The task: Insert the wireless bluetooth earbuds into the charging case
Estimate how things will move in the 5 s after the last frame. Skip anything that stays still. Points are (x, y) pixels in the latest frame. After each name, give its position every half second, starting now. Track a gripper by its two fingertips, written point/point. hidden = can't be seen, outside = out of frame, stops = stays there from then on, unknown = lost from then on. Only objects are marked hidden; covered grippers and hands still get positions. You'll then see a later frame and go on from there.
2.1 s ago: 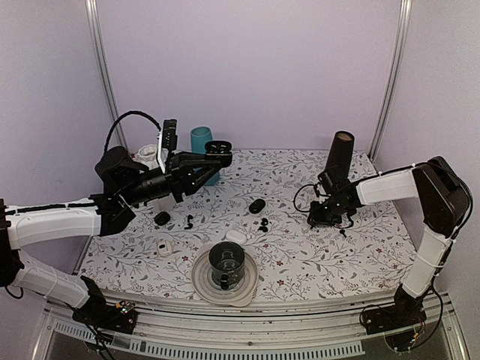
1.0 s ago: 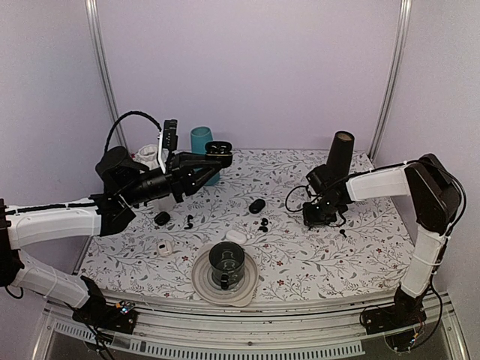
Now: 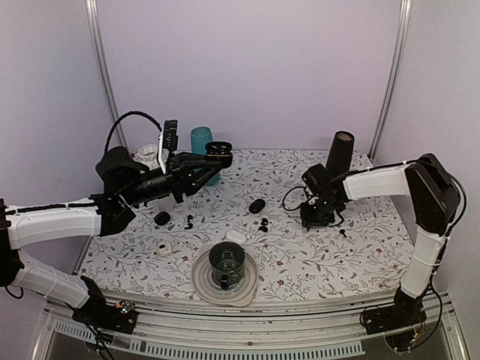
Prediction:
black open charging case: (219, 154) (219, 154) (219, 154) (219, 155) (220, 155) (221, 154) (235, 161) (249, 164) (257, 164) stops
black stemmed earbud: (308, 227) (308, 227) (307, 227) (307, 227) (306, 224) (301, 208) (290, 178) (271, 153) (257, 146) (250, 152) (248, 154)
robot's left gripper: (219, 160)/(220, 164) (219, 160)/(220, 165) (219, 160)/(220, 165) (220, 162)/(221, 166) (220, 161)/(221, 165) (221, 160)/(224, 163) (236, 169)/(240, 171) (249, 170)/(253, 173) (258, 170)/(261, 172) stops
robot's right gripper: (303, 224)/(311, 224) (302, 224)/(310, 224) (299, 225)/(307, 224) (301, 226)/(307, 225) (301, 225)/(305, 224) (299, 204)/(303, 204) (289, 168)/(293, 168) (272, 150)/(276, 150) (257, 144)/(261, 143) (248, 148)/(253, 148) (246, 152)/(251, 151)

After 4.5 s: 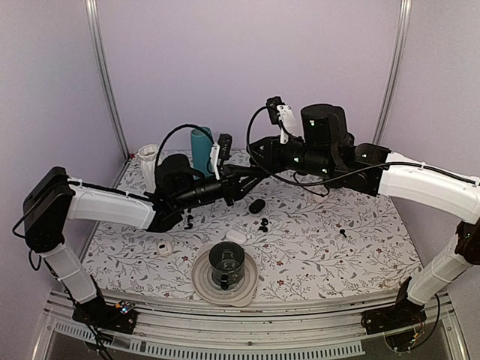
robot's left gripper: (260, 172)/(263, 175) (260, 170)/(263, 173) (259, 169)/(262, 172) (258, 169)/(261, 172) (257, 169)/(261, 173) (257, 169)/(260, 173) (254, 168)/(258, 173) (254, 176)/(257, 181) stops
robot's right gripper: (248, 148)/(253, 148) (246, 152)/(251, 151) (245, 154)/(250, 153) (243, 157)/(250, 155) (241, 158)/(251, 156) (242, 158)/(257, 155) (244, 145)/(270, 140) (243, 149)/(272, 143) (240, 159)/(269, 155) stops

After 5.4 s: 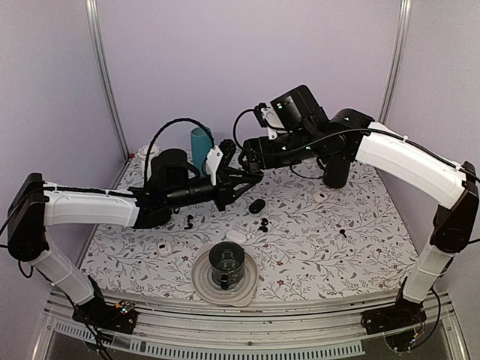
black open charging case: (252, 170) (252, 170) (252, 170) (252, 170) (251, 169) (250, 165) (250, 164) (244, 159) (240, 156) (237, 153) (235, 152)
robot's left gripper: (251, 176)/(255, 181) (251, 177)/(255, 182) (251, 177)/(255, 182) (251, 177)/(255, 182) (250, 176)/(254, 181) (249, 173)/(252, 178) (248, 170)/(250, 175) (243, 166)/(245, 171) (238, 160)/(240, 164) (234, 158)/(236, 163) (233, 158)/(236, 163)
robot's right gripper: (240, 161)/(268, 157) (242, 162)/(269, 159) (245, 164)/(272, 160) (247, 164)/(274, 160) (247, 163)/(273, 159) (251, 162)/(277, 158) (256, 161)/(282, 156) (290, 167)/(312, 167) (331, 219)/(347, 223) (336, 225)/(350, 229) (334, 226)/(346, 229)

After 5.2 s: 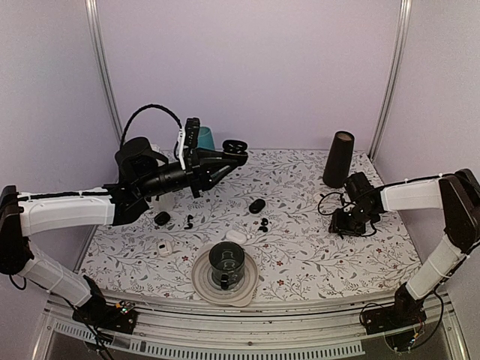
black open charging case: (235, 152) (235, 153) (235, 155) (235, 155) (235, 155) (235, 156) (235, 156) (240, 158) (236, 158) (226, 157) (220, 153)
black stemmed earbud: (341, 235) (337, 236) (336, 236) (336, 236) (336, 236) (330, 221) (322, 204) (298, 183) (321, 219) (366, 269) (371, 271)
small round black earbud: (263, 229) (263, 229) (263, 229) (263, 229) (263, 229) (263, 229) (263, 229) (263, 229) (255, 228) (245, 228) (245, 228)
robot's left gripper: (233, 158)/(236, 162) (233, 158)/(236, 163) (234, 160)/(236, 165) (234, 160)/(236, 165) (234, 160)/(236, 165) (233, 160)/(236, 164) (233, 158)/(235, 162) (238, 164)/(240, 168) (243, 166)/(245, 170) (223, 160)/(226, 162) (220, 159)/(223, 162)
robot's right gripper: (330, 229)/(343, 232) (330, 232)/(342, 235) (333, 231)/(341, 232) (334, 232)/(340, 233) (331, 232)/(339, 232) (329, 232)/(333, 232) (320, 211)/(323, 212) (299, 152)/(302, 153) (281, 131)/(283, 132) (316, 199)/(324, 202) (355, 248)/(368, 259)

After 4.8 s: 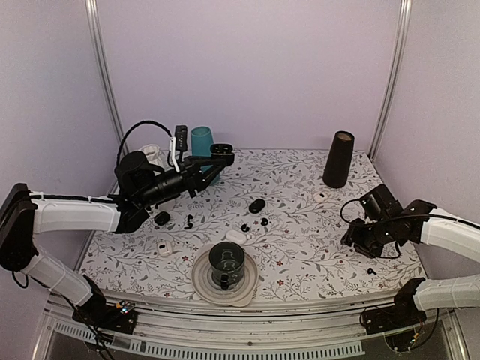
black open charging case: (222, 155) (217, 151) (214, 150) (212, 149) (211, 148) (211, 149) (209, 149) (206, 148) stops
black stemmed earbud: (371, 271) (371, 271) (371, 271) (366, 266) (351, 255) (327, 240) (327, 240) (324, 240) (322, 241) (321, 241) (317, 240)
robot's left gripper: (222, 160)/(224, 162) (217, 157)/(219, 159) (213, 156)/(216, 158) (212, 154)/(214, 157) (211, 154)/(213, 157) (210, 155)/(213, 157) (209, 155)/(211, 157) stops
robot's right gripper: (342, 240)/(356, 248) (363, 252)/(375, 264) (364, 259)/(374, 268) (364, 262)/(370, 268) (350, 249)/(356, 254) (323, 227)/(328, 233) (323, 229)/(334, 236) (313, 239)/(327, 244) (319, 236)/(330, 240) (317, 234)/(324, 237) (313, 235)/(320, 235)

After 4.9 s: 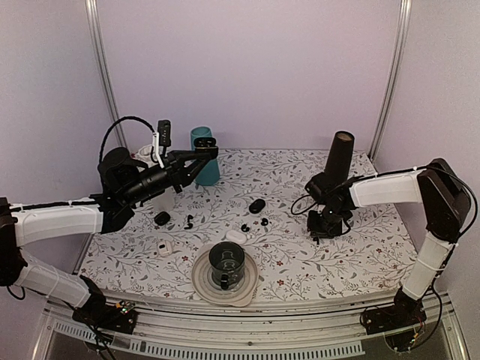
black open charging case: (205, 148) (205, 148) (205, 146) (205, 146) (206, 145) (209, 146) (215, 150) (222, 154) (231, 155) (242, 155) (250, 154)
black stemmed earbud: (317, 240) (317, 240) (317, 240) (317, 241) (316, 241) (315, 237) (311, 220) (307, 204) (295, 176) (275, 143) (261, 133)
robot's left gripper: (206, 154)/(209, 156) (206, 154)/(209, 156) (206, 152)/(209, 155) (206, 152)/(209, 154) (207, 150)/(209, 152) (208, 150)/(211, 152) (210, 150)/(212, 153) (219, 156)/(222, 158) (231, 159)/(234, 159) (244, 163)/(246, 164) (250, 160)/(252, 161)
robot's right gripper: (312, 234)/(319, 235) (311, 237)/(319, 237) (310, 238)/(318, 237) (310, 239)/(317, 237) (309, 240)/(317, 238) (309, 241)/(317, 239) (311, 240)/(315, 239) (307, 218)/(311, 218) (297, 166)/(301, 167) (276, 135)/(280, 135) (261, 133)/(265, 133)

